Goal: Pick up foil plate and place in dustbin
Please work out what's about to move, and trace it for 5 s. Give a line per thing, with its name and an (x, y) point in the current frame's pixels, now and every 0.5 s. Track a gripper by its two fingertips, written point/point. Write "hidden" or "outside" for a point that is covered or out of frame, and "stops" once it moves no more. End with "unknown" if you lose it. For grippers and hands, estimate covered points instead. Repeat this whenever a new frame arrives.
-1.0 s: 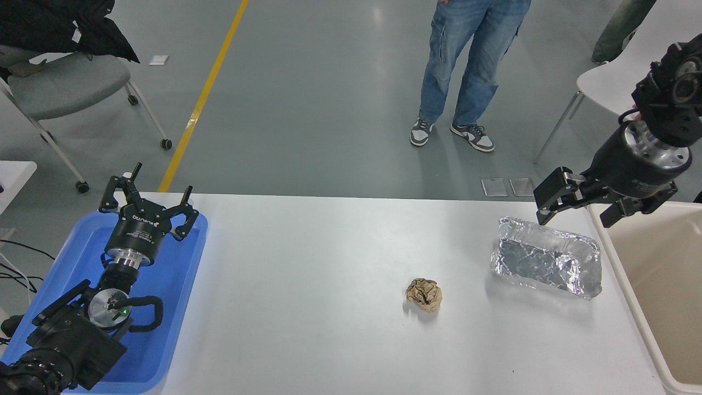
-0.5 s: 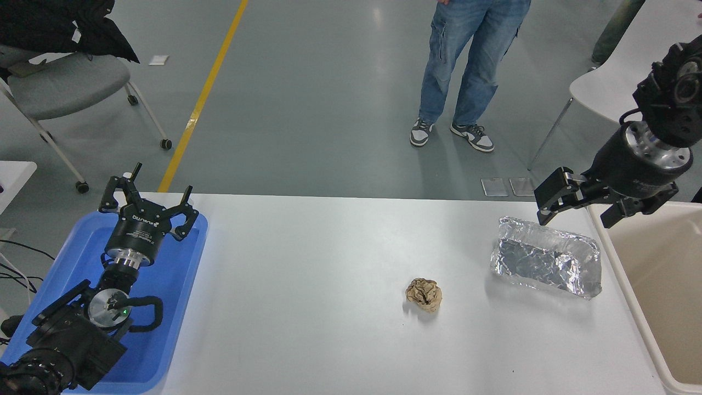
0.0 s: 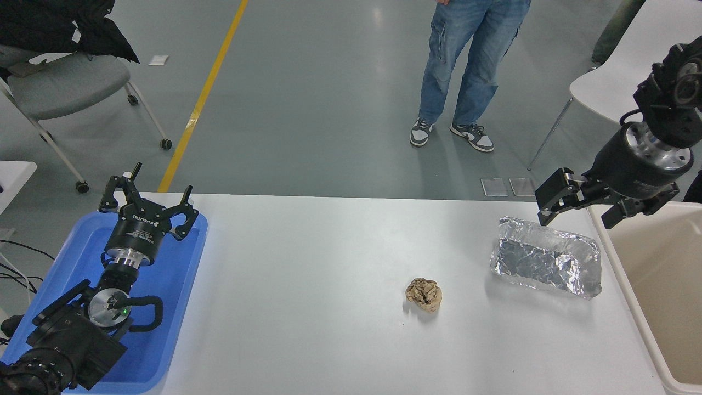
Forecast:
aluminium foil tray: (546, 258) (546, 258) (546, 258) (546, 258) (546, 258) (546, 258) (546, 258) (545, 257) (544, 250) (559, 219) (569, 176)
robot's right gripper: (548, 222)/(608, 224) (550, 220)/(610, 222) (581, 205)/(644, 209) (604, 214)/(667, 221) (602, 218)/(657, 227) (599, 253)/(648, 267) (586, 271)/(628, 284) (591, 286)/(591, 286) (584, 280)/(584, 280) (613, 239)/(613, 239) (626, 194)/(626, 194)

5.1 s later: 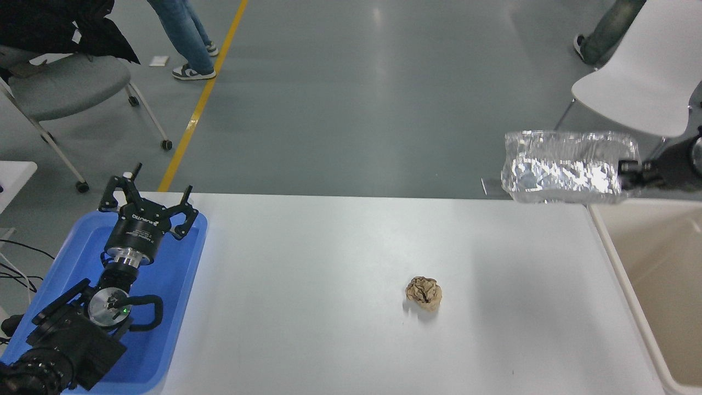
aluminium foil tray: (570, 167) (580, 120) (588, 119) (629, 135) (673, 166) (700, 206) (696, 245) (680, 291) hidden hidden hidden
robot's right gripper: (630, 185)/(630, 185) (648, 139)/(648, 139) (654, 135)/(654, 135) (695, 161)/(695, 161) outside outside outside outside outside (565, 154)/(610, 169) (509, 195)/(562, 201)

